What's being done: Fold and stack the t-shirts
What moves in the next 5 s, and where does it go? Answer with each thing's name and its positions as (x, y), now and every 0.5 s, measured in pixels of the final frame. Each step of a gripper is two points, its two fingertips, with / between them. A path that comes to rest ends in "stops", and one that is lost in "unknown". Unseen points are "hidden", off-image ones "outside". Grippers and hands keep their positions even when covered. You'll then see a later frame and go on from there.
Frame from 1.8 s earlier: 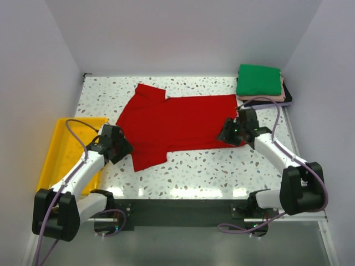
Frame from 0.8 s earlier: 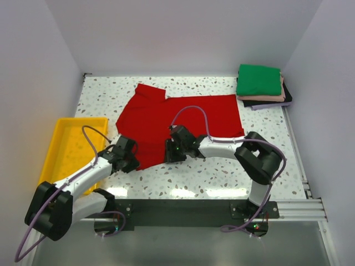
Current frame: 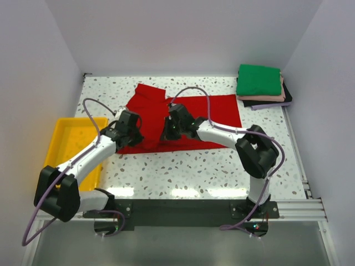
robot's left gripper: (141, 139)/(141, 139) (137, 124)/(137, 124) (140, 116)/(140, 116) (144, 113)/(144, 113) (140, 113)/(147, 109) (135, 124)/(140, 120) (134, 138)/(138, 135) (132, 144)/(136, 141) (131, 145)/(135, 141) (129, 145)/(133, 141) (127, 146)/(131, 142)
robot's right gripper: (161, 139)/(161, 139) (161, 127)/(161, 127) (163, 122)/(163, 122) (167, 121)/(167, 121) (166, 118)/(171, 119) (177, 121)/(183, 122) (200, 137)/(205, 138) (202, 139)/(207, 139) (202, 141)/(207, 141) (197, 129)/(204, 129) (201, 128)/(210, 128)

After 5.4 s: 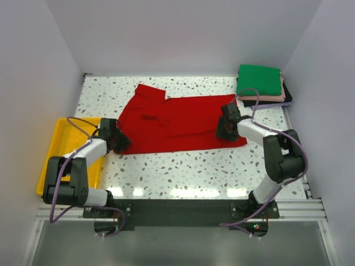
red t-shirt: (177, 122) (180, 125) (181, 132) stops
robot's left gripper: (127, 147)/(131, 143) (128, 148)/(132, 144) (126, 158)/(131, 152) (133, 126)/(138, 121) (142, 124)/(148, 119) (146, 121)/(147, 120) (147, 119)/(147, 119) (146, 118)/(146, 118) (145, 115)/(145, 115) (145, 115)/(145, 115) (141, 101)/(147, 97)
robot's right gripper: (218, 137)/(228, 139) (235, 143)/(242, 147) (234, 153)/(242, 158) (201, 121)/(208, 122) (176, 122)/(183, 122) (168, 128)/(175, 128) (170, 129)/(171, 128) (170, 127)/(170, 127) (169, 124)/(169, 124) (170, 124)/(171, 124) (181, 117)/(188, 117)

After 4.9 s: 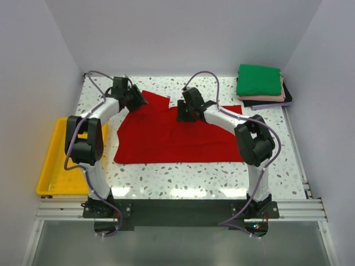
robot's left gripper: (141, 107)/(148, 103) (137, 83)/(145, 81) (138, 92)/(146, 91) (148, 93)/(150, 93) (148, 89)/(148, 89) (148, 81)/(148, 81) (148, 84)/(148, 84) (148, 84)/(148, 84) (148, 82)/(148, 82) (143, 84)/(143, 84) (138, 97)/(138, 97)
robot's right gripper: (178, 120)/(184, 120) (198, 107)/(204, 108) (201, 102)/(208, 103) (207, 104)/(214, 105) (213, 102)/(220, 104) (229, 108)/(236, 111) (237, 106)/(243, 109) (239, 105)/(242, 106) (241, 106)/(241, 106) (245, 104)/(245, 104) (248, 112)/(248, 112)

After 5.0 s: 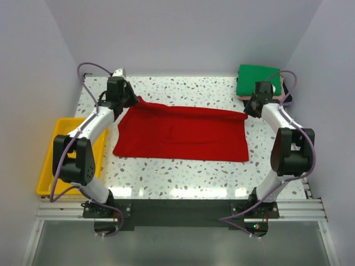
red t-shirt: (180, 131) (181, 138) (181, 139) (181, 140) (181, 140) (181, 140) (181, 140) (181, 140) (181, 140) (180, 135) (181, 130)
robot's left gripper: (138, 98)/(138, 98) (136, 112)/(136, 112) (134, 121)/(134, 121) (134, 133)/(134, 133) (134, 134)/(134, 134) (134, 134)/(134, 134) (135, 133)/(135, 133) (135, 132)/(135, 132) (136, 119)/(136, 119) (137, 97)/(137, 97) (137, 91)/(137, 91)
robot's right gripper: (248, 113)/(248, 113) (248, 128)/(248, 128) (248, 132)/(248, 132) (245, 133)/(251, 137) (241, 134)/(247, 138) (239, 140)/(245, 144) (241, 142)/(247, 147) (240, 143)/(243, 147) (244, 135)/(244, 135) (243, 114)/(243, 114) (241, 107)/(241, 107)

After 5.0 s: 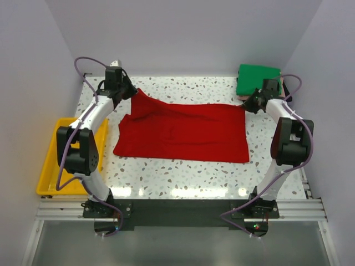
red t-shirt: (181, 129) (181, 130) (181, 133) (181, 138) stops
robot's left gripper: (137, 91)/(137, 91) (137, 94)/(137, 94) (134, 103)/(134, 103) (134, 120)/(134, 120) (133, 123)/(133, 123) (133, 131)/(133, 131) (132, 134)/(132, 134) (133, 140)/(133, 140) (134, 146)/(139, 143) (140, 133)/(140, 133) (143, 147)/(143, 147)
robot's right gripper: (241, 107)/(241, 107) (244, 109)/(244, 109) (244, 118)/(244, 118) (247, 127)/(247, 127) (247, 133)/(247, 133) (246, 139)/(246, 139) (246, 133)/(252, 139) (229, 132)/(235, 136) (212, 128)/(219, 131) (194, 129)/(200, 129) (196, 131)/(202, 130)

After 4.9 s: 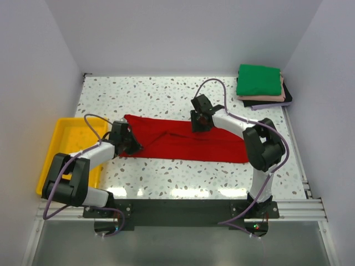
red t-shirt: (181, 140) (185, 136) (183, 133) (178, 128) (177, 127) (176, 127) (176, 127) (176, 127) (174, 130) (172, 139) (172, 141)
robot's left gripper: (143, 148)/(143, 148) (144, 143)/(144, 143) (143, 116)/(143, 116) (148, 96)/(152, 94) (148, 96)/(154, 92) (153, 154)/(157, 152) (163, 174)/(169, 172) (174, 178)/(179, 177) (172, 182)/(172, 182) (158, 194)/(158, 194) (155, 197)/(155, 197)
robot's right gripper: (194, 131)/(200, 131) (199, 133)/(206, 132) (192, 139)/(199, 140) (174, 132)/(183, 134) (198, 143)/(208, 143) (210, 155)/(219, 156) (210, 159)/(217, 159) (214, 160)/(218, 161) (213, 164)/(213, 164) (204, 184)/(204, 184) (200, 184)/(206, 185)

